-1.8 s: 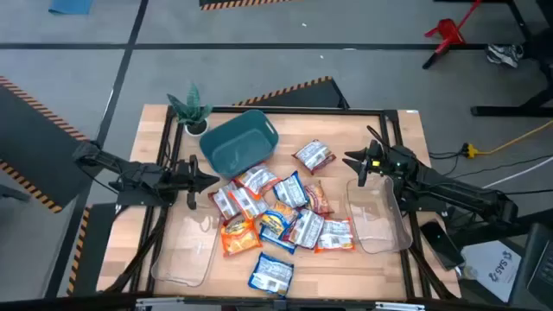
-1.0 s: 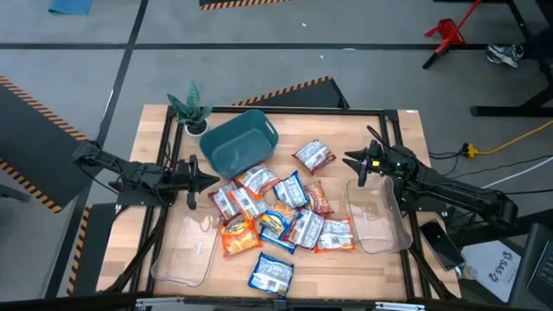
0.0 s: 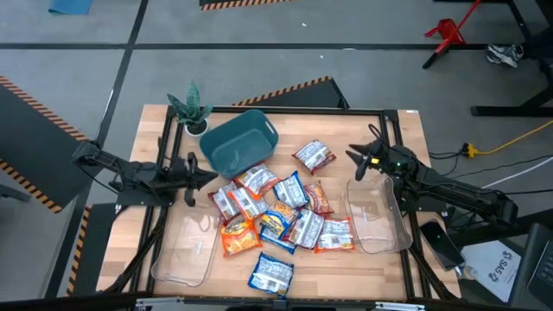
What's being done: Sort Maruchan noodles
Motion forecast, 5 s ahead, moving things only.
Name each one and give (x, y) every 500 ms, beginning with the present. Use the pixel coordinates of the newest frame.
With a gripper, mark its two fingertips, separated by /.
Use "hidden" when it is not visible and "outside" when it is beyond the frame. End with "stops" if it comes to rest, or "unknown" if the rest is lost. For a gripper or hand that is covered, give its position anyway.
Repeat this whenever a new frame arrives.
blue and yellow noodle packet: (279, 219) (279, 219) (279, 219) (279, 219) (279, 219) (279, 219) (279, 219) (278, 218) (278, 217) (276, 206) (275, 202)
blue and white noodle packet: (279, 236) (279, 236) (279, 236) (279, 236) (279, 236) (279, 236) (279, 236) (278, 235) (278, 234) (277, 222) (277, 219)
maroon and white noodle packet: (305, 228) (305, 228) (305, 228) (305, 228) (305, 228) (305, 228) (305, 228) (305, 229) (304, 230) (307, 220) (308, 216)
robot's left gripper: (219, 174)/(219, 174) (216, 167)/(216, 167) (209, 154)/(209, 154) (207, 148)/(207, 148) (206, 147)/(206, 149) (222, 154)/(223, 159) (225, 166)/(226, 170) (230, 173)/(231, 178) (230, 169)/(231, 174) stops
robot's right gripper: (346, 150)/(350, 145) (345, 151)/(348, 146) (345, 147)/(347, 143) (345, 147)/(347, 143) (347, 143)/(350, 134) (317, 162)/(317, 146) (294, 208)/(288, 194) (294, 229)/(286, 216) (286, 228)/(279, 216) (287, 215)/(280, 203) (282, 214)/(277, 201)

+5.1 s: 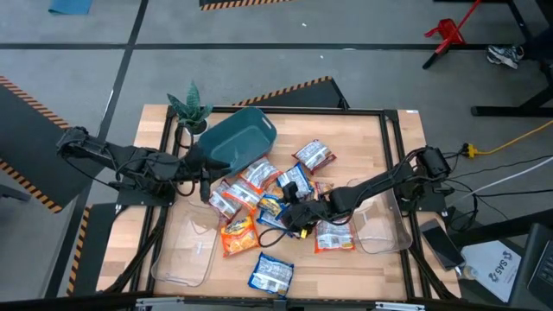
blue and yellow noodle packet: (275, 201) (276, 201) (277, 196) (278, 191) (276, 186) (273, 180) (272, 177) (275, 178) stops
blue and white noodle packet: (277, 219) (278, 218) (279, 214) (280, 210) (280, 208) stops
robot's left gripper: (231, 166)/(232, 170) (237, 171)/(238, 175) (240, 172)/(241, 176) (241, 171)/(242, 176) (241, 168)/(243, 172) (244, 171)/(247, 175) (247, 168)/(250, 168) (255, 174)/(256, 173) (261, 173)/(262, 172) (261, 174)/(261, 173) (261, 169)/(262, 168)
robot's right gripper: (282, 217)/(277, 204) (280, 219)/(275, 206) (281, 211)/(277, 199) (282, 206)/(282, 204) (276, 201)/(276, 201) (276, 194)/(276, 194) (276, 199)/(276, 199) (275, 195)/(275, 195) (273, 197)/(273, 197) stops

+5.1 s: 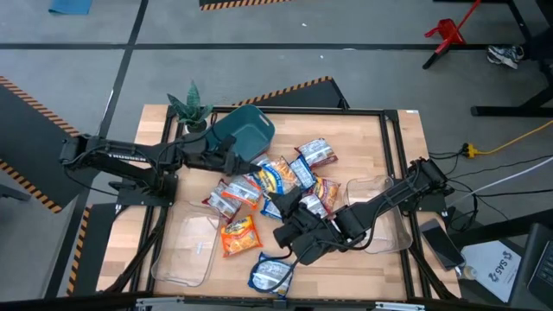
blue and yellow noodle packet: (276, 177) (274, 180) (275, 181) (273, 180) (273, 180) (273, 178) (272, 168) (262, 140) (253, 125) (250, 127) (251, 131)
robot's left gripper: (261, 170)/(262, 170) (263, 173)/(263, 173) (271, 179)/(271, 178) (272, 175)/(272, 174) (271, 177)/(271, 176) (271, 177)/(271, 177) (272, 161)/(272, 161) (263, 126)/(266, 127) (246, 116)/(252, 118) (250, 124)/(255, 126) (251, 130)/(256, 131)
robot's right gripper: (270, 196)/(270, 196) (267, 200)/(267, 200) (264, 201)/(264, 201) (264, 202)/(264, 202) (263, 200)/(263, 200) (263, 203)/(262, 200) (268, 206)/(266, 200) (283, 202)/(283, 197) (286, 202)/(288, 197) stops

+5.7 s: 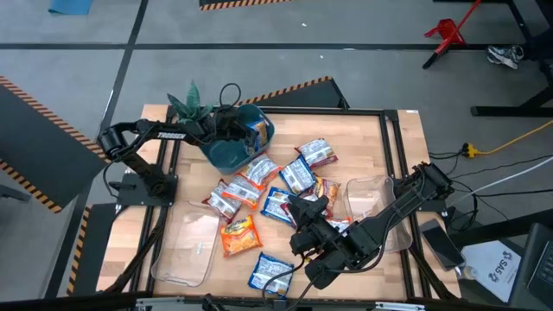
robot's left gripper: (254, 130)/(260, 133) (256, 128)/(264, 132) (259, 122)/(266, 127) (254, 129)/(261, 136) (250, 174)/(251, 188) (247, 189)/(247, 203) (251, 196)/(249, 209) (250, 196)/(247, 209) (250, 190)/(248, 201) (251, 192)/(250, 197) (255, 194)/(255, 195)

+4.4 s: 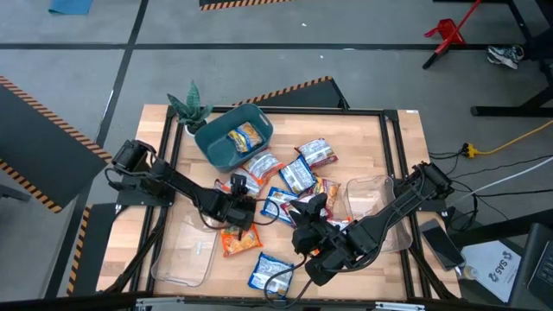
orange noodle packet: (241, 186) (250, 192) (247, 196) (237, 210) (219, 227) (204, 222) (195, 223) (189, 231) (189, 230) stops
robot's left gripper: (249, 190)/(249, 197) (256, 193)/(256, 196) (249, 192)/(249, 192) (234, 201)/(234, 201) (214, 221)/(214, 222) (195, 218)/(195, 218) (192, 226)/(192, 226) (198, 234)/(198, 234) (198, 230)/(198, 231) (201, 219)/(200, 226) (211, 223)/(211, 229)

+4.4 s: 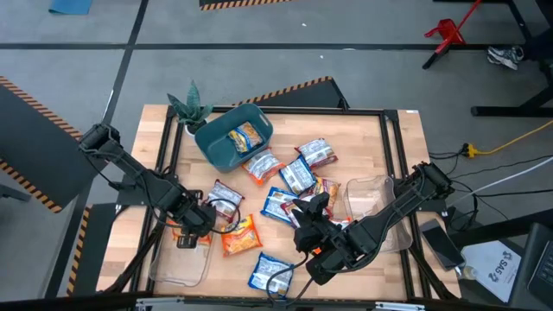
orange and yellow noodle packet: (240, 236) (240, 236) (240, 236) (240, 236) (242, 235) (251, 226) (261, 211) (261, 211) (259, 211) (256, 213) (254, 214)
blue and white noodle packet: (280, 206) (280, 206) (280, 206) (280, 206) (280, 205) (282, 203) (289, 196) stops
robot's left gripper: (199, 223)/(198, 229) (203, 220)/(203, 226) (241, 217)/(241, 224) (246, 218)/(245, 226) (246, 217)/(245, 225) (261, 203)/(260, 210) (261, 193)/(262, 200) (260, 193)/(261, 200) (260, 193)/(261, 199) (258, 194)/(259, 201) (255, 200)/(255, 206)
robot's right gripper: (293, 210)/(294, 201) (293, 210)/(294, 201) (292, 211)/(293, 202) (286, 209)/(287, 199) (276, 214)/(275, 205) (279, 224)/(279, 214) (268, 238)/(267, 228) (266, 235)/(263, 223) (267, 227)/(263, 212) (265, 222)/(262, 208) (265, 220)/(263, 208)

